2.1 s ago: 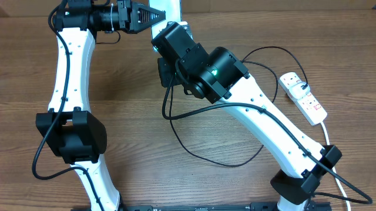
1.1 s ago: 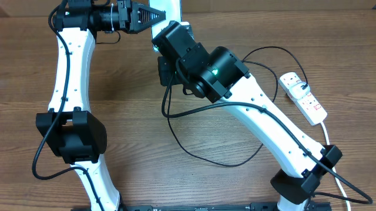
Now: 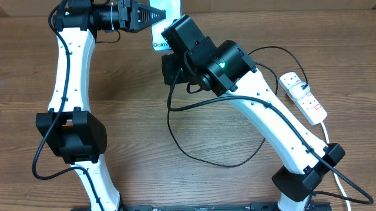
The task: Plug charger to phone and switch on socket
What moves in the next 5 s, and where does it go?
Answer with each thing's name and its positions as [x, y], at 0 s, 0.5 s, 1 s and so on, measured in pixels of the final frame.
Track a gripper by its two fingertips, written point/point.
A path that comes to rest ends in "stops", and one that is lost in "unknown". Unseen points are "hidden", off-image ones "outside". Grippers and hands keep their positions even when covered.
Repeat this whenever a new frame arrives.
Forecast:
Galaxy smartphone: [167, 23] [167, 23] [167, 23] [167, 23] [166, 22] [167, 22] [166, 30] [171, 52] [174, 70] [174, 82] [174, 91]
black charger cable: [237, 101] [237, 101] [237, 101] [237, 100] [237, 100] [237, 100] [236, 102] [235, 107] [235, 111] [236, 114] [237, 116]
robot's left gripper: [164, 15]/[164, 15] [164, 15]/[164, 15] [164, 15]/[164, 15] [164, 15]/[164, 15] [163, 14]/[163, 14] [164, 14]/[164, 14] [164, 23]/[164, 23] [166, 54]/[166, 54] [173, 72]/[173, 72] [173, 85]/[174, 85] [171, 89]/[175, 88]
robot's right gripper: [171, 69]/[171, 69] [171, 67]/[171, 67] [172, 65]/[172, 65] [171, 63]/[171, 63] [170, 61]/[170, 61] [165, 57]/[175, 55] [164, 66]/[198, 61] [207, 57]/[240, 61] [256, 48]/[288, 60] [260, 49]/[291, 62] [260, 48]/[290, 61]

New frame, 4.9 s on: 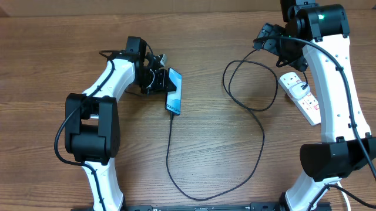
robot's left gripper: [172, 89]/[175, 89] [167, 90]/[174, 89] [157, 91]/[178, 86] [122, 34]/[150, 29] [94, 41]/[128, 33] stops
robot's right gripper: [260, 47]/[290, 61] [260, 48]/[290, 62] [268, 48]/[299, 63] [314, 52]/[341, 72] [332, 86]/[355, 107] [322, 86]/[344, 105] [316, 96]/[339, 114] [315, 92]/[337, 110] [312, 95]/[334, 113] stops

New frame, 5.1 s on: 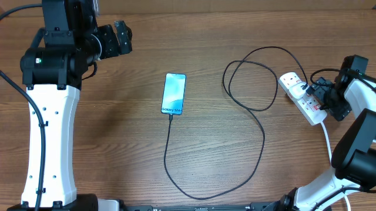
robot's right gripper: [311, 93]/[333, 111] [311, 93]/[333, 111] [311, 93]/[333, 111] [311, 93]/[333, 111] [310, 93]/[332, 111] [309, 95]/[331, 113] [304, 102]/[327, 120] [302, 87]/[330, 106] [291, 126]/[325, 137] [288, 140]/[323, 152] [280, 129]/[313, 135]

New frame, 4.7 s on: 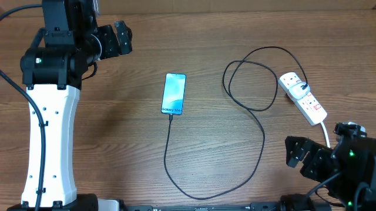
robot's left gripper: [94, 42]/[127, 34] [94, 42]/[127, 34] [94, 42]/[127, 34] [94, 42]/[127, 34] [94, 42]/[127, 34] [94, 42]/[127, 34] [94, 42]/[127, 34] [94, 42]/[127, 34] [93, 42]/[127, 34] [65, 77]/[104, 69] [66, 132]/[104, 121]
robot's right gripper: [288, 140]/[322, 152] [278, 127]/[311, 128] [267, 127]/[299, 122] [261, 119]/[294, 111] [258, 122]/[290, 114] stops

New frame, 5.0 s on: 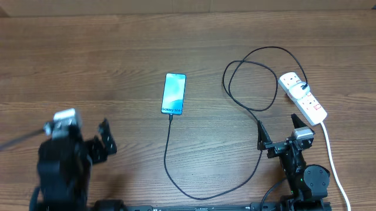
robot's left gripper: [66, 132]/[104, 121] [76, 123]/[115, 121] [90, 116]/[126, 118] [93, 117]/[128, 118] [95, 123]/[128, 123] [92, 126]/[124, 122] stops

